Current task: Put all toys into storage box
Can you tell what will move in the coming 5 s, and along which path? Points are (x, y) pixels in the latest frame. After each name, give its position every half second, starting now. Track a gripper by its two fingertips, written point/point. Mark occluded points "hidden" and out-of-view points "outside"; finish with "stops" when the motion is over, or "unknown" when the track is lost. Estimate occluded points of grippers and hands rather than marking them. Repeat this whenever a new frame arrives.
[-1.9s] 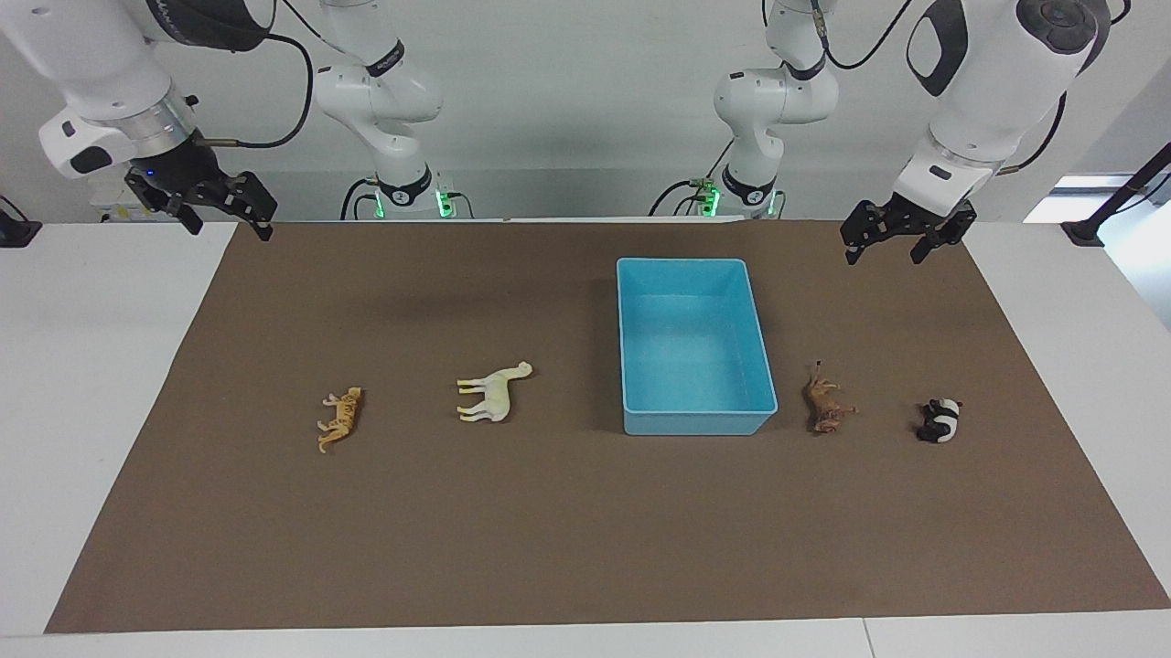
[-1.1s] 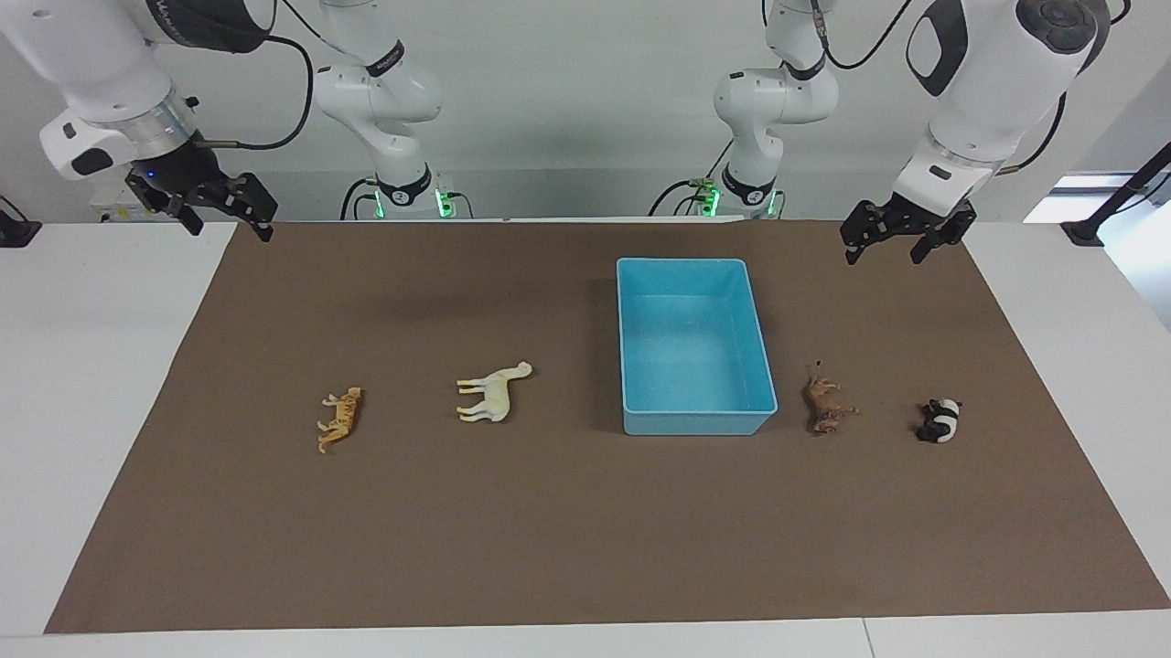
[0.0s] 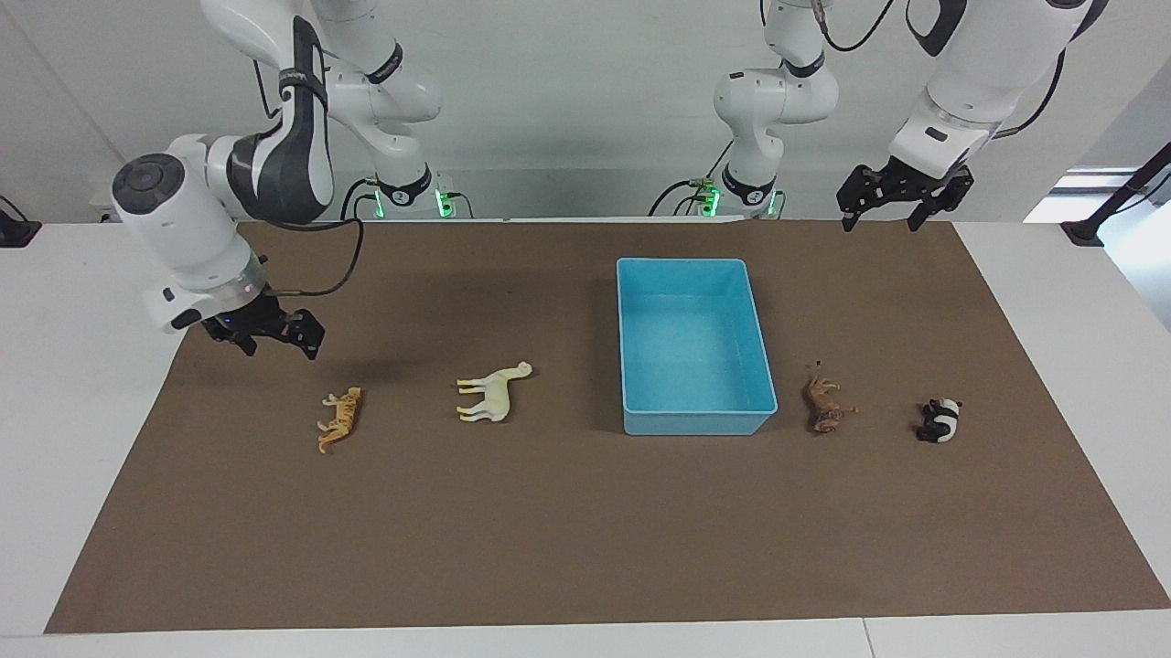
orange toy tiger: (340, 417) (340, 417) (340, 417) (340, 417) (335, 418) (333, 419) (317, 399) (291, 368) (291, 356) (452, 307) (611, 294)
brown toy lion: (827, 402) (827, 402) (827, 402) (827, 402) (827, 402) (832, 405) (842, 389) (790, 355) (712, 354) stops
robot's left gripper: (849, 227)/(910, 225) (857, 264)/(917, 261) (867, 375)/(918, 367) (813, 385)/(860, 380) (800, 392)/(846, 387) (801, 395)/(830, 393) (827, 388)/(845, 386) (748, 340)/(767, 334) (697, 334)/(731, 323) (791, 340)/(844, 331) (941, 377)/(996, 369)
robot's right gripper: (255, 352)/(312, 356) (286, 399)/(341, 401) (312, 417)/(365, 417) (312, 414)/(364, 414) (329, 414)/(355, 416) (340, 418)/(354, 419) (323, 396)/(340, 397) (300, 358)/(318, 359) (299, 348)/(317, 349) (449, 311)/(467, 312) (632, 297)/(649, 297)

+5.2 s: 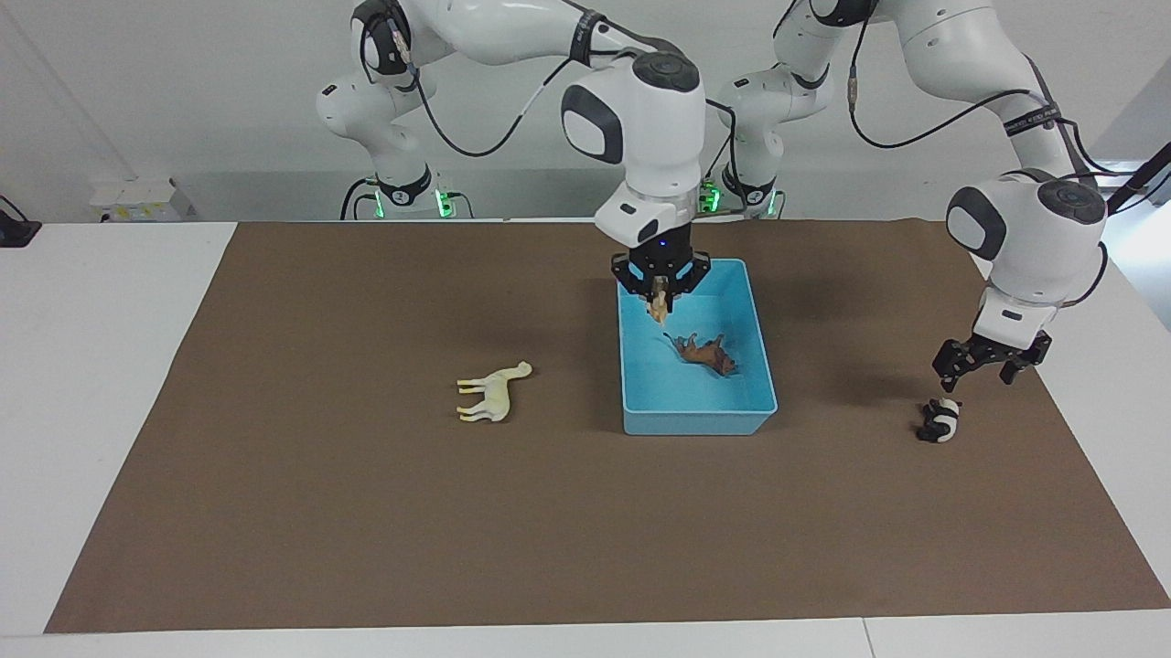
orange toy tiger: (659, 303) (694, 359) (701, 382) stops
black and white toy panda: (940, 420) (940, 420) (939, 420) (931, 410) (921, 396) (919, 392) (919, 391) (917, 390) (908, 394) (891, 400) (856, 391)
robot's left gripper: (959, 394)/(1013, 384) (928, 416)/(981, 410) (920, 431)/(972, 426) (924, 438)/(963, 434) (935, 436)/(943, 434) (931, 432)/(940, 429) (943, 416)/(995, 407) (928, 410)/(979, 402) (903, 402)/(950, 392) (888, 404)/(914, 397) (848, 402)/(850, 401)
robot's right gripper: (662, 325)/(678, 325) (685, 360)/(704, 359) (629, 346)/(685, 352) (483, 362)/(544, 373) (459, 393)/(513, 399) (464, 395)/(514, 400) (475, 413)/(516, 416) (484, 409)/(510, 411) (477, 398)/(506, 401) stops

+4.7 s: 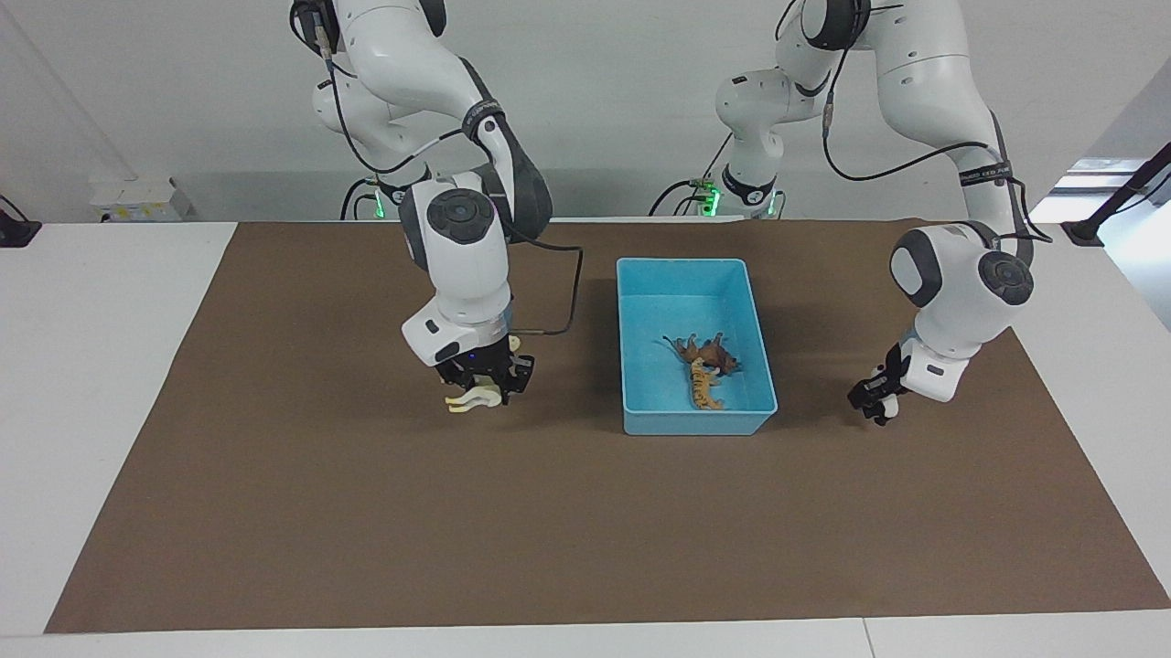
orange toy tiger: (703, 382) (703, 382) (704, 383) (717, 387) (726, 389) stops
cream toy llama: (483, 380) (478, 370) (481, 361) (514, 343) (566, 323) (673, 333) (693, 364) (698, 385) stops
black and white toy panda: (884, 402) (839, 383) (715, 357) (685, 372) (664, 382) stops
robot's left gripper: (871, 406)/(884, 402) (830, 392)/(830, 391) (697, 360)/(707, 355) (699, 359)/(741, 338) (826, 314)/(874, 297) (834, 279)/(889, 272) (846, 286)/(902, 278) (853, 277)/(909, 270) stops
robot's right gripper: (473, 397)/(503, 400) (470, 389)/(500, 393) (467, 378)/(499, 382) (472, 364)/(505, 368) (584, 326)/(618, 327) (680, 348)/(711, 346) (681, 356)/(728, 354) (628, 356)/(691, 361) (388, 392)/(457, 394) (257, 380)/(326, 385) (210, 306)/(277, 310)

